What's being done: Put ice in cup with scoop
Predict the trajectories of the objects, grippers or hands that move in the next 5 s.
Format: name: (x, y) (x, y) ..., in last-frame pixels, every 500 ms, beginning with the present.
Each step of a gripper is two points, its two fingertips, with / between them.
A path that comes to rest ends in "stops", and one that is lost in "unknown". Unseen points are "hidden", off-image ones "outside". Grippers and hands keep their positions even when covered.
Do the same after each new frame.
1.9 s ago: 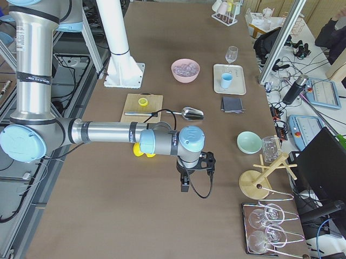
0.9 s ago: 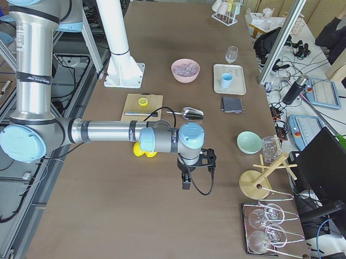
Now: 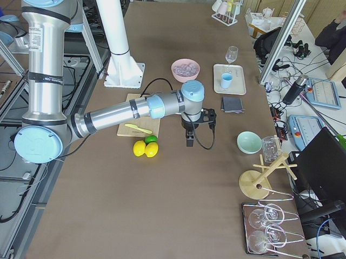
metal scoop: hidden hidden (188, 113) (188, 113) (188, 113) (188, 113) (188, 113) (187, 113) (187, 112) (192, 106) (197, 98)
robot's left gripper: outside outside outside (197, 4)/(192, 8) (196, 14)/(190, 17) (195, 25)/(187, 27) (194, 33)/(185, 35) (194, 38)/(184, 39) (192, 41)/(182, 43) (191, 43)/(181, 45) (189, 47)/(178, 49)
robot's right gripper: (188, 128)/(189, 144) (185, 102)/(184, 115) (175, 102)/(175, 113) (173, 107)/(173, 117) (174, 109)/(173, 119) (173, 108)/(173, 119) (173, 109)/(172, 118) (172, 111)/(171, 117) (171, 112)/(171, 115) (174, 106)/(174, 109) (181, 104)/(182, 106)

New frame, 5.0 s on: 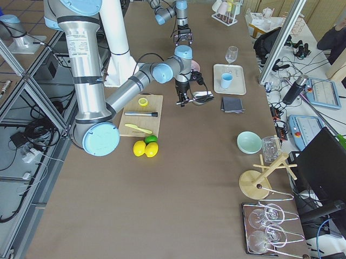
metal scoop: (197, 99) (194, 89) (190, 79) (186, 70) (183, 65) (180, 62) (181, 64) (182, 66) (183, 68) stops
robot's left gripper: (189, 47)/(178, 49) (187, 50)/(176, 51) (185, 52)/(174, 53) (185, 54)/(174, 55) (184, 56)/(173, 58) (184, 60)/(173, 61) (186, 62)/(175, 63) (187, 64)/(176, 66) stops
robot's right gripper: (181, 104)/(182, 106) (179, 90)/(181, 92) (177, 83)/(179, 84) (174, 69)/(176, 70) (170, 64)/(173, 65) (171, 58)/(174, 60) (173, 61)/(176, 62) (175, 65)/(178, 66) (175, 69)/(178, 69) (175, 69)/(178, 70) (175, 74)/(178, 74)

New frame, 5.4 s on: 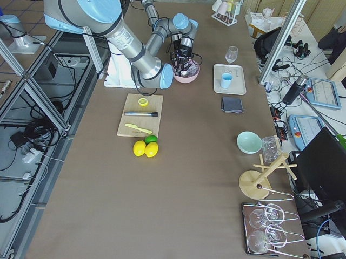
metal scoop: (184, 71) (184, 72) (184, 74) (185, 75) (185, 75) (185, 74) (184, 73) (185, 71) (187, 70) (190, 70) (196, 71)
robot's left gripper: (187, 65)/(176, 66) (188, 64)/(177, 66) (188, 64)/(178, 66) (188, 64)/(178, 66) (188, 64)/(178, 66) (188, 64)/(178, 66) (188, 64)/(178, 66) (188, 64)/(178, 66) (188, 63)/(177, 65) (188, 61)/(177, 63) (188, 54)/(177, 56)
robot's right gripper: (176, 76)/(179, 77) (175, 80)/(178, 81) (176, 84)/(179, 84) (177, 85)/(179, 85) (177, 86)/(179, 87) (175, 85)/(178, 86) (173, 83)/(176, 83) (174, 79)/(177, 79) (176, 77)/(179, 77) (179, 77)/(182, 78) (182, 78)/(184, 80)

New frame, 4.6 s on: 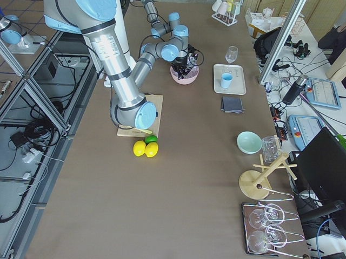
metal scoop: (190, 70) (197, 71) (203, 71) (207, 69) (211, 67) (213, 65) stops
robot's left gripper: (188, 60)/(177, 62) (188, 52)/(177, 55) (193, 40)/(182, 44) (197, 26)/(188, 28) (198, 13)/(191, 17) (197, 2)/(193, 6) outside outside outside outside outside
robot's right gripper: (180, 77)/(182, 78) (182, 78)/(184, 80) (185, 77)/(185, 79) (190, 75)/(190, 77) (194, 68)/(194, 70) (196, 61)/(196, 63) (199, 57)/(199, 60) (198, 56)/(197, 58) (197, 54)/(196, 56) stops

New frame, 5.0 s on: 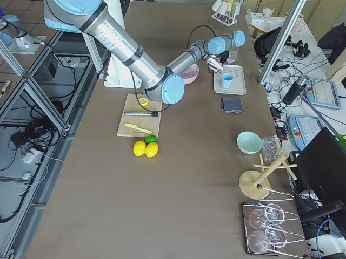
metal scoop: (213, 63) (210, 69) (207, 76) (200, 86) (192, 97) (185, 107) (185, 109) (185, 111) stops
robot's right gripper: (197, 53)/(196, 55) (196, 54)/(195, 56) (191, 67)/(191, 69) (177, 84)/(177, 87) (168, 97)/(168, 99) (167, 105)/(167, 108) (167, 109)/(167, 111) (167, 111)/(167, 113) (167, 112)/(167, 114) (168, 110)/(167, 115) (169, 104)/(168, 114)

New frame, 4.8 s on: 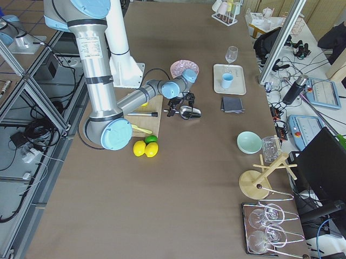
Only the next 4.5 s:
robot's right gripper: (168, 105)/(168, 116) (175, 100)/(174, 111) (183, 108)/(184, 120) (183, 137)/(184, 153) (181, 165)/(181, 184) (180, 172)/(179, 192) (182, 171)/(182, 191) stops

